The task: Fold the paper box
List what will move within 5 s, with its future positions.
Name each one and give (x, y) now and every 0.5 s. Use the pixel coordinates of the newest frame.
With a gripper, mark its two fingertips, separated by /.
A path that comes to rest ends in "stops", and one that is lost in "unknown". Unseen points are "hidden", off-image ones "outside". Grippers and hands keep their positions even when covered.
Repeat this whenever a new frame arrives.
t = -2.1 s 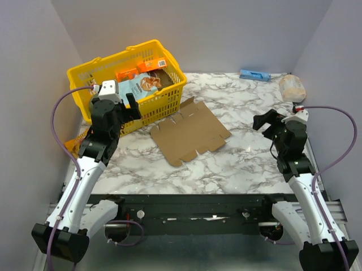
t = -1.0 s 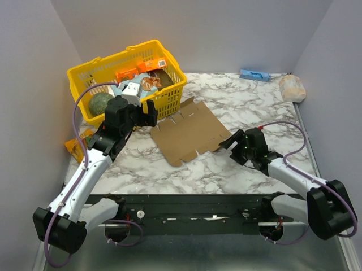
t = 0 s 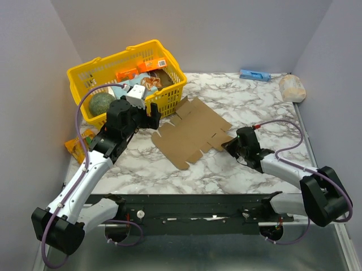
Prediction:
brown cardboard box blank: (191, 132) (223, 115) (220, 110) (199, 123) (196, 125) (195, 130) (200, 143) (199, 154) (197, 153) (201, 153) (210, 150)
robot's left gripper: (143, 108)/(161, 113) (158, 109)/(174, 118) (168, 91)/(182, 102) (158, 93)/(175, 102) (165, 105)/(165, 105) (164, 116)/(164, 116) (174, 127)/(174, 127) (177, 132)/(177, 132) (177, 132)/(177, 132) (179, 135)/(179, 135) (173, 130)/(190, 142)
robot's right gripper: (223, 145)/(223, 145) (246, 134)/(246, 134) (250, 132)/(250, 132) (238, 139)/(238, 139) (235, 139)/(235, 139) (238, 130)/(251, 133) (221, 124)/(225, 135) (219, 122)/(218, 139) (217, 124)/(214, 140) (219, 128)/(218, 134) (220, 132)/(220, 132)

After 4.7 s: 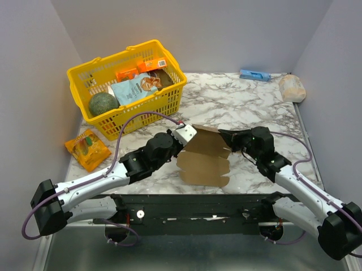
brown cardboard box blank: (204, 155) (214, 147) (217, 141) (216, 137) (217, 140) (218, 143) (214, 151) (209, 160) (207, 162) (205, 163) (203, 166)
robot's left gripper: (183, 136)/(183, 136) (167, 134)/(185, 143) (172, 147)/(189, 155) (172, 133)/(188, 140) (179, 129)/(194, 137) (188, 132)/(188, 132) (183, 135)/(183, 135) (177, 141)/(177, 141) (178, 141)/(178, 141) (161, 126)/(176, 135) (180, 146)/(190, 153)
robot's right gripper: (220, 131)/(220, 131) (221, 131)/(221, 131) (219, 122)/(219, 122) (220, 121)/(220, 121) (220, 122)/(220, 122) (223, 112)/(225, 125) (219, 117)/(233, 111) (207, 144)/(218, 130) (209, 142)/(210, 141) (211, 142)/(211, 142) (209, 144)/(209, 144)

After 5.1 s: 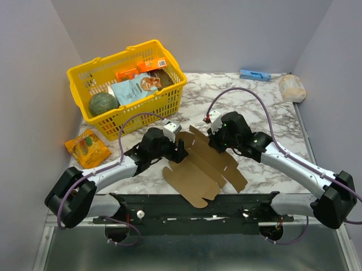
brown cardboard box blank: (203, 166) (202, 165) (202, 164) (205, 163) (209, 165) (211, 165) (210, 165) (208, 162) (206, 157) (206, 161) (205, 162)
robot's left gripper: (178, 146)/(188, 153) (178, 142)/(188, 149) (183, 143)/(189, 147) (190, 150)/(193, 152) (198, 152)/(202, 154) (204, 153)/(208, 154) (210, 157)/(214, 158) (192, 145)/(205, 150) (178, 124)/(193, 134) (181, 118)/(193, 134) (187, 127)/(191, 132)
robot's right gripper: (209, 144)/(209, 144) (209, 143)/(209, 143) (209, 143)/(209, 143) (209, 143)/(209, 143) (210, 142)/(210, 142) (214, 141)/(214, 141) (216, 142)/(216, 142) (216, 139)/(216, 139) (210, 135)/(210, 135) (206, 138)/(206, 138) (206, 138)/(206, 138)

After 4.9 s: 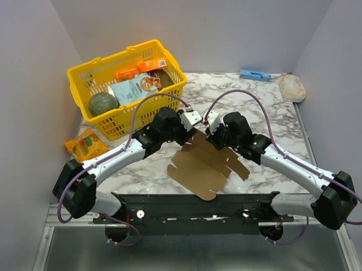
brown cardboard box blank: (205, 162) (205, 161) (208, 162) (208, 162) (208, 162) (212, 161) (216, 160) (217, 161) (218, 160) (220, 160) (221, 161)
robot's left gripper: (186, 124)/(193, 134) (192, 131)/(192, 131) (187, 142)/(187, 142) (182, 142)/(182, 142) (183, 143)/(183, 143) (183, 145)/(184, 146) (180, 141)/(193, 152) (152, 148)/(169, 151) (165, 152)/(179, 157) (178, 154)/(189, 162) (185, 152)/(192, 159)
robot's right gripper: (206, 139)/(206, 139) (207, 137)/(207, 137) (209, 130)/(224, 123) (211, 139)/(221, 146) (207, 131)/(213, 141) (209, 139)/(209, 139) (211, 144)/(211, 144) (214, 145)/(214, 145) (216, 144)/(216, 144) (217, 144)/(217, 144) (220, 145)/(220, 145)

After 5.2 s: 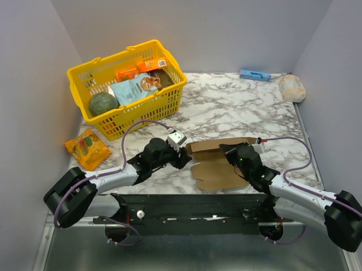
brown cardboard box blank: (222, 161) (222, 162) (223, 162) (225, 163) (224, 163) (224, 163) (226, 164) (228, 164) (229, 165) stops
robot's left gripper: (185, 150)/(192, 157) (185, 139)/(193, 145) (191, 142)/(199, 149) (194, 142)/(203, 149) (175, 138)/(189, 147) (170, 144)/(184, 149) (186, 150)/(199, 157) (192, 147)/(204, 156) (197, 146)/(209, 156) (199, 146)/(210, 156) (200, 147)/(210, 156)

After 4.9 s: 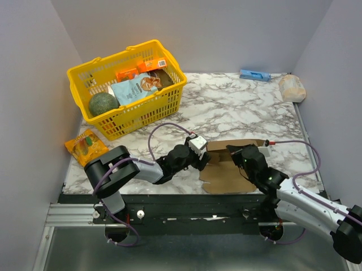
brown cardboard box blank: (231, 165) (231, 166) (231, 167) (229, 167) (226, 165) (225, 163) (219, 161) (210, 167) (200, 174) stops
robot's left gripper: (200, 147)/(210, 157) (200, 149)/(209, 157) (201, 150)/(210, 158) (203, 148)/(210, 154) (202, 144)/(207, 146) (202, 142)/(206, 143) (196, 145)/(197, 146) (189, 148)/(190, 148) (188, 153)/(189, 154) stops
robot's right gripper: (228, 146)/(228, 146) (229, 149)/(229, 149) (230, 152)/(230, 152) (230, 152)/(230, 152) (229, 152)/(229, 152) (228, 153)/(228, 153) (229, 153)/(231, 158) (218, 147)/(229, 148) (201, 160)/(215, 150) (202, 165)/(215, 153) (204, 166)/(214, 159)

